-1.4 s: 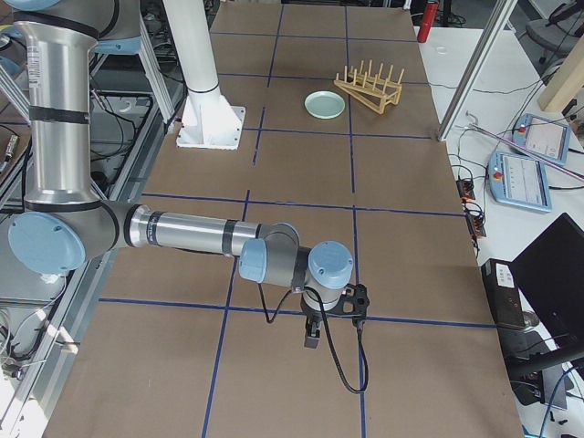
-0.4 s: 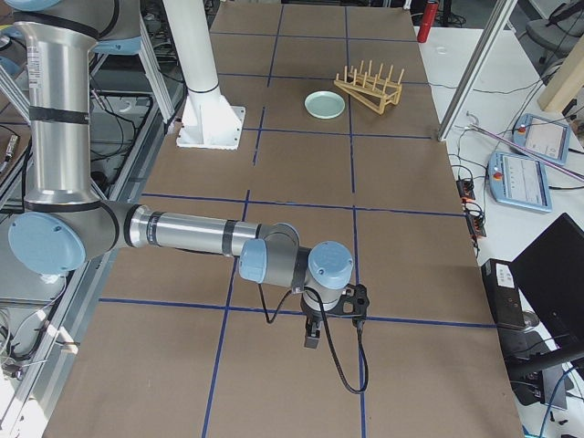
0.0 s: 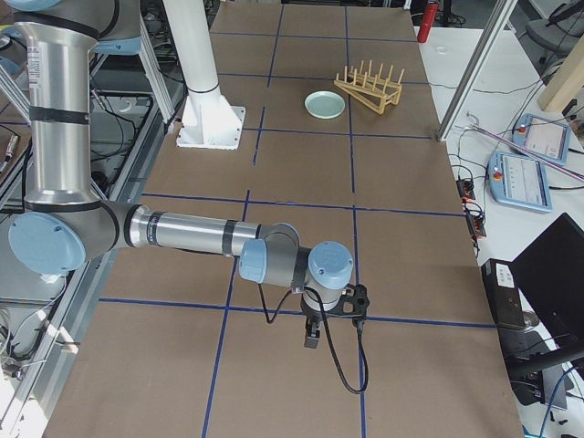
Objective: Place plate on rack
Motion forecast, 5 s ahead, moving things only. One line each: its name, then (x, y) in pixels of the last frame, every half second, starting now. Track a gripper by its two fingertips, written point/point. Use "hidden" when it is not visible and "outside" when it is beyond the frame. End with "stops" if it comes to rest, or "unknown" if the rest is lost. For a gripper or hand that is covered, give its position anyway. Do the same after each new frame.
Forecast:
pale green plate: (325, 105) (325, 105) (325, 105) (325, 105) (325, 105) (325, 105) (329, 96) (338, 79) (347, 62) (360, 51) (375, 47)
robot's left gripper: outside (346, 21)/(345, 31) (338, 55)/(337, 66) (332, 86)/(331, 99) (325, 108)/(326, 120) (327, 114)/(327, 126) (327, 120)/(327, 124) (329, 117)/(329, 118) (341, 85)/(341, 85) (370, 37)/(371, 37) (396, 16)/(396, 16)

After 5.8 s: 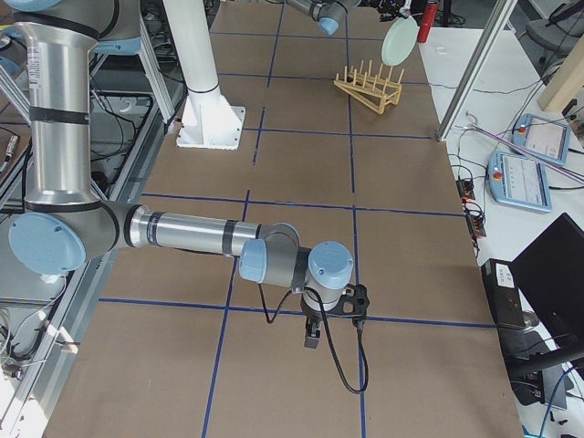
pale green plate: (400, 41) (397, 45) (395, 49) (393, 53) (392, 57) (390, 63) (390, 68) (390, 72) stops
robot's left gripper: (406, 23)/(406, 22) (403, 29)/(403, 28) (401, 32)/(401, 32) (401, 34)/(401, 34) (400, 39)/(400, 39) (397, 47)/(397, 47) (396, 52)/(396, 52) (393, 57)/(396, 53) (386, 60)/(397, 47) (381, 52)/(388, 46) (382, 25)/(383, 29)

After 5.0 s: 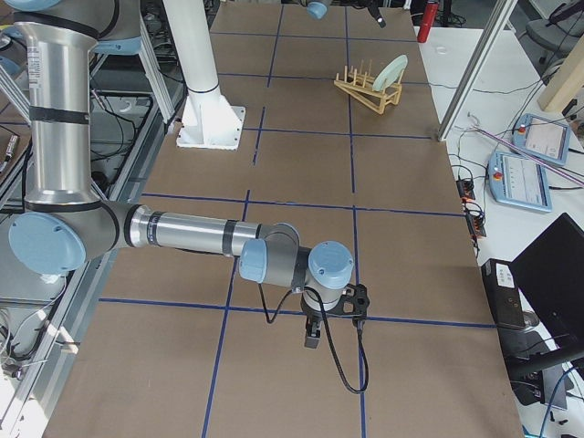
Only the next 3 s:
robot's left gripper: (382, 28)/(383, 31) (381, 1)/(379, 10) outside/(366, 1) outside/(345, 3) outside/(328, 5) stops

